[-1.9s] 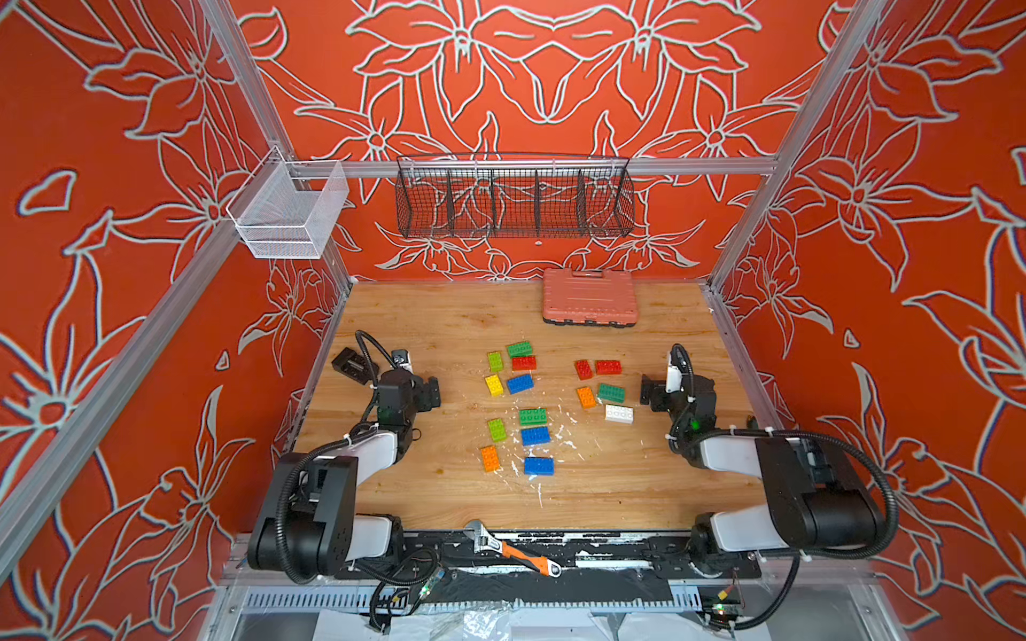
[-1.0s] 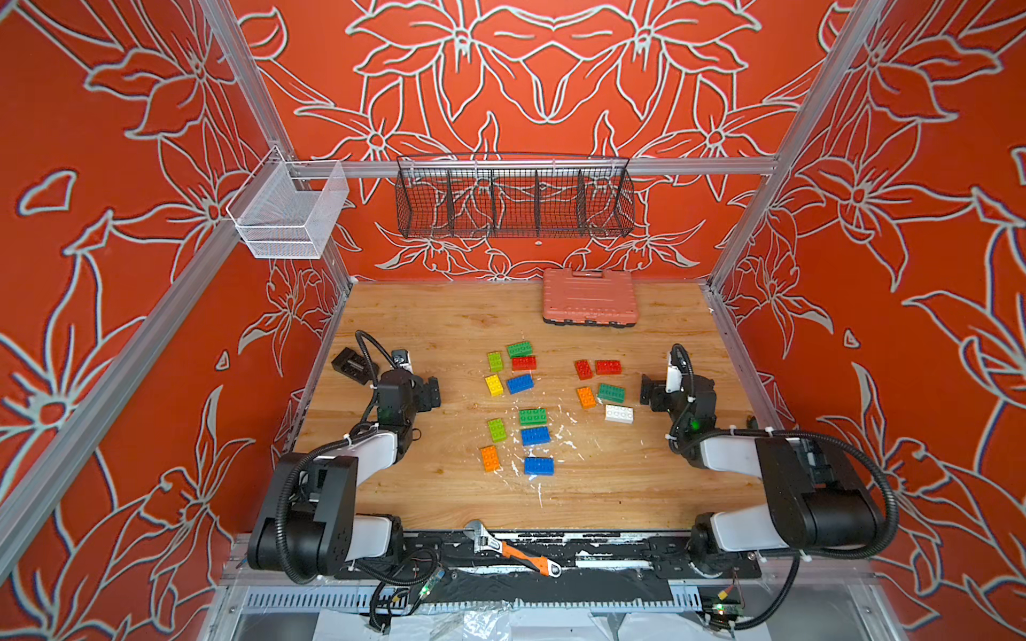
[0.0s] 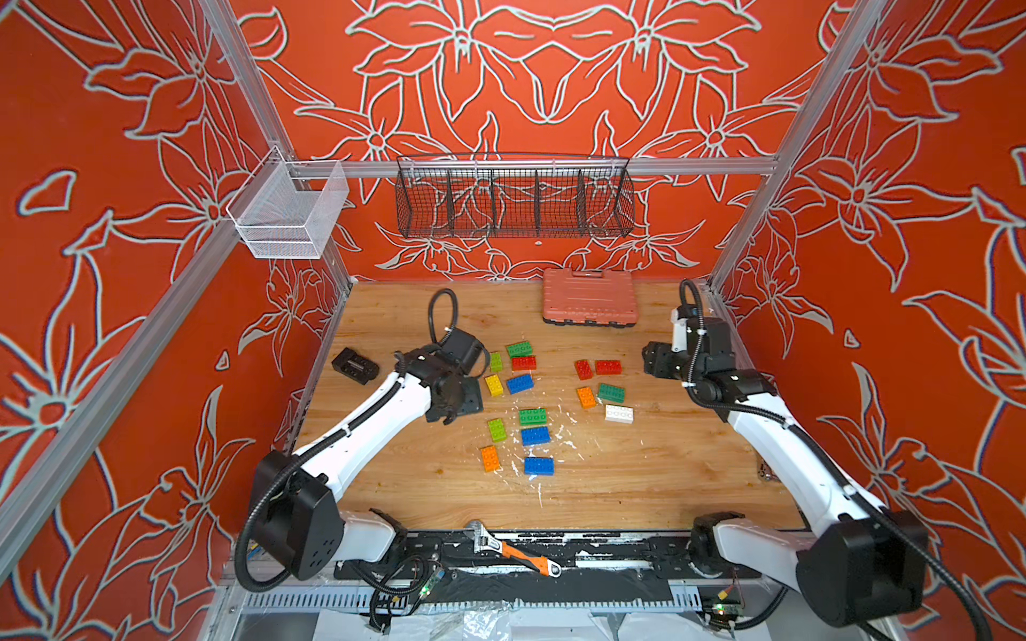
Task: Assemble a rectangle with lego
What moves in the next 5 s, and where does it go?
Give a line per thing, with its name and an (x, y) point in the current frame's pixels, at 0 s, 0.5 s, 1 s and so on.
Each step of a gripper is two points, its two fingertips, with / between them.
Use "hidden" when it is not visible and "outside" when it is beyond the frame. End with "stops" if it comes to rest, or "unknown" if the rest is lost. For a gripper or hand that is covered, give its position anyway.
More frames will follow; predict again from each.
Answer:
orange lego brick: (491, 458) (491, 458) (491, 458) (497, 465) (502, 470) stops
left gripper: (449, 420)/(479, 410) (475, 465)/(503, 458) (481, 460)/(503, 457) (486, 463)/(509, 464) (490, 467)/(513, 471) (490, 472)/(512, 475) (489, 476)/(512, 480) (484, 457)/(513, 460) (483, 426)/(511, 425) stops
right gripper: (646, 372)/(646, 351) (606, 399)/(600, 380) (600, 399)/(592, 380) (596, 402)/(588, 383) (592, 404)/(584, 387) (589, 408)/(579, 389) (585, 411)/(574, 392) (582, 407)/(571, 388) (580, 405)/(569, 386) (583, 412)/(572, 393) (585, 417)/(574, 397)

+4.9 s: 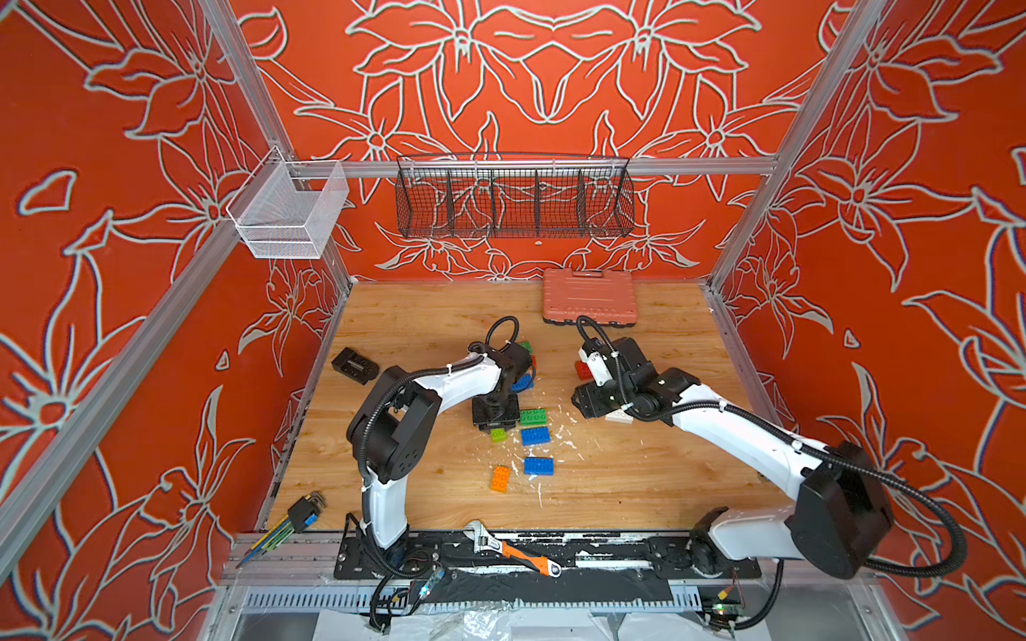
lime green lego brick: (497, 429) (499, 428) (503, 442) (507, 454) stops
left gripper: (487, 429)/(508, 428) (487, 426)/(508, 426) (492, 440)/(513, 442) (495, 450)/(516, 455) stops

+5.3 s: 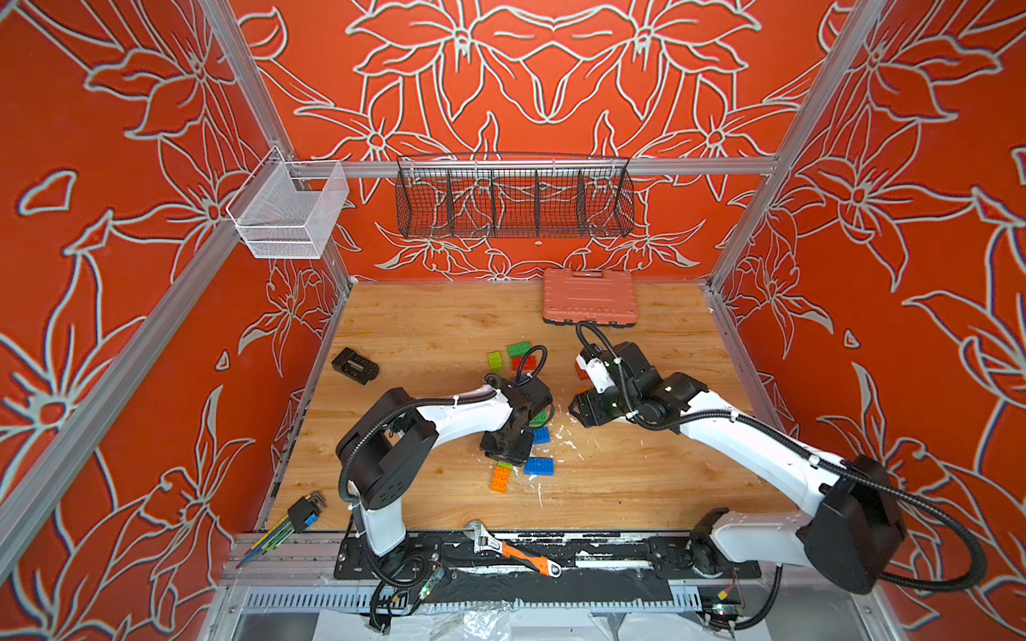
left gripper: (495, 457)/(516, 462) (495, 457)/(516, 462) (495, 457)/(516, 462) (491, 458)/(519, 463) (465, 436)/(495, 432) (461, 424)/(478, 430) (462, 415)/(463, 434) stops
right gripper: (583, 426)/(571, 405) (583, 426)/(571, 407) (582, 428)/(569, 409) (583, 425)/(571, 405) (576, 433)/(559, 416) (558, 454)/(549, 435) (539, 479)/(540, 455) stops

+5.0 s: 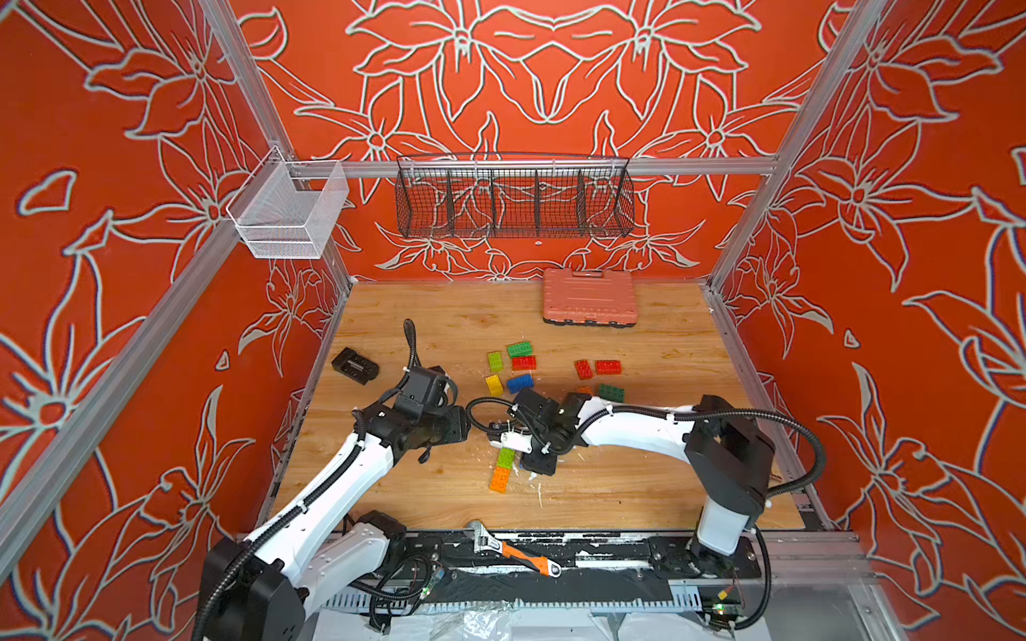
left gripper: (460, 418)/(462, 437) (441, 412)/(430, 434) (440, 413)/(429, 435) (440, 415)/(428, 436) (440, 415)/(428, 436) stops
right gripper: (535, 473)/(539, 455) (519, 466)/(524, 449) (515, 470)/(520, 453) stops

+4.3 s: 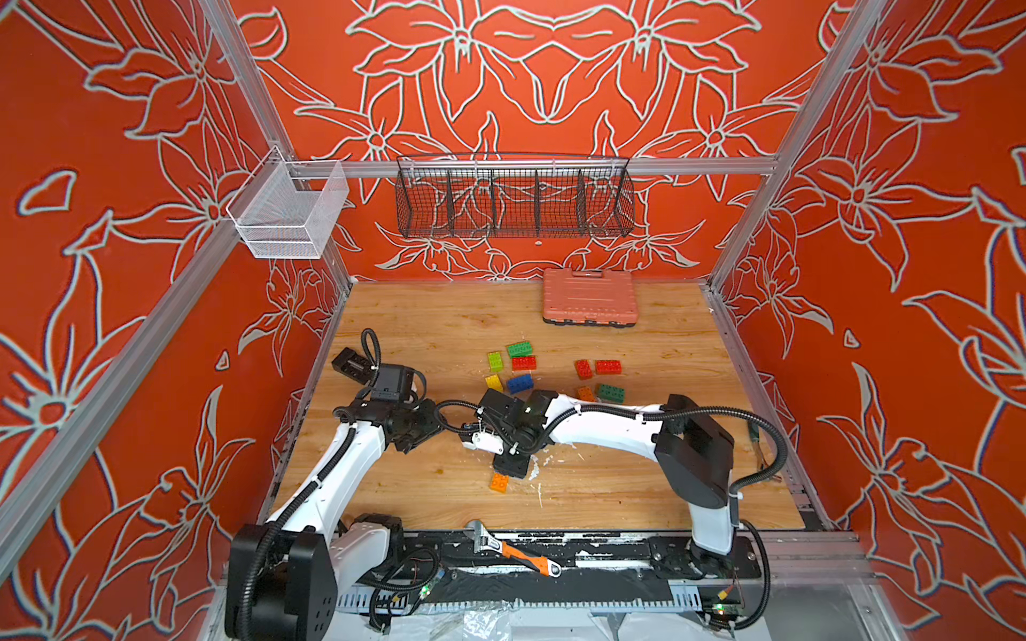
left gripper: (443, 415)/(431, 436) (443, 420)/(430, 440) (444, 425)/(428, 445) (448, 435)/(430, 454) (469, 461)/(450, 475) (488, 471)/(472, 484) (500, 474)/(488, 485) (494, 478)/(481, 489) stops
right gripper: (510, 474)/(515, 457) (510, 474)/(515, 455) (510, 473)/(515, 453) (517, 466)/(518, 446) (542, 442)/(533, 422) (537, 448)/(531, 427) (535, 447)/(530, 428) (531, 447)/(527, 428) (529, 446)/(525, 427) (529, 445)/(524, 426) (535, 436)/(527, 417)

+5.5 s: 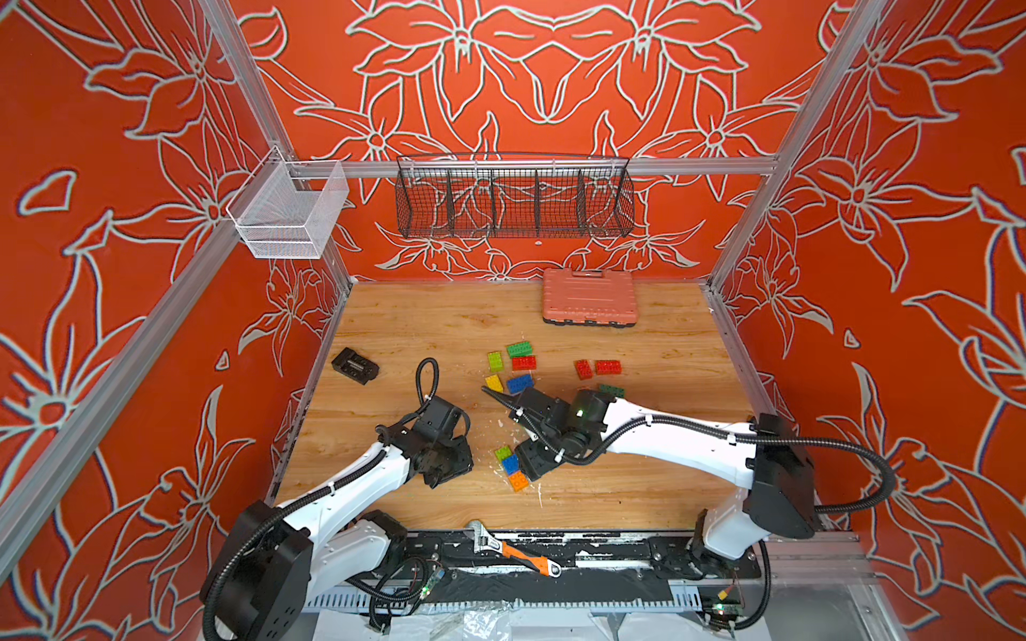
right gripper: (534, 476)/(524, 458) (529, 483)/(519, 465) (526, 489)/(515, 471) (525, 487)/(514, 470) (525, 486)/(513, 469) (524, 486)/(513, 468) (521, 486)/(510, 469) (519, 487)/(508, 469) (516, 484)/(502, 465) (534, 426)/(531, 404) (527, 426)/(524, 405)

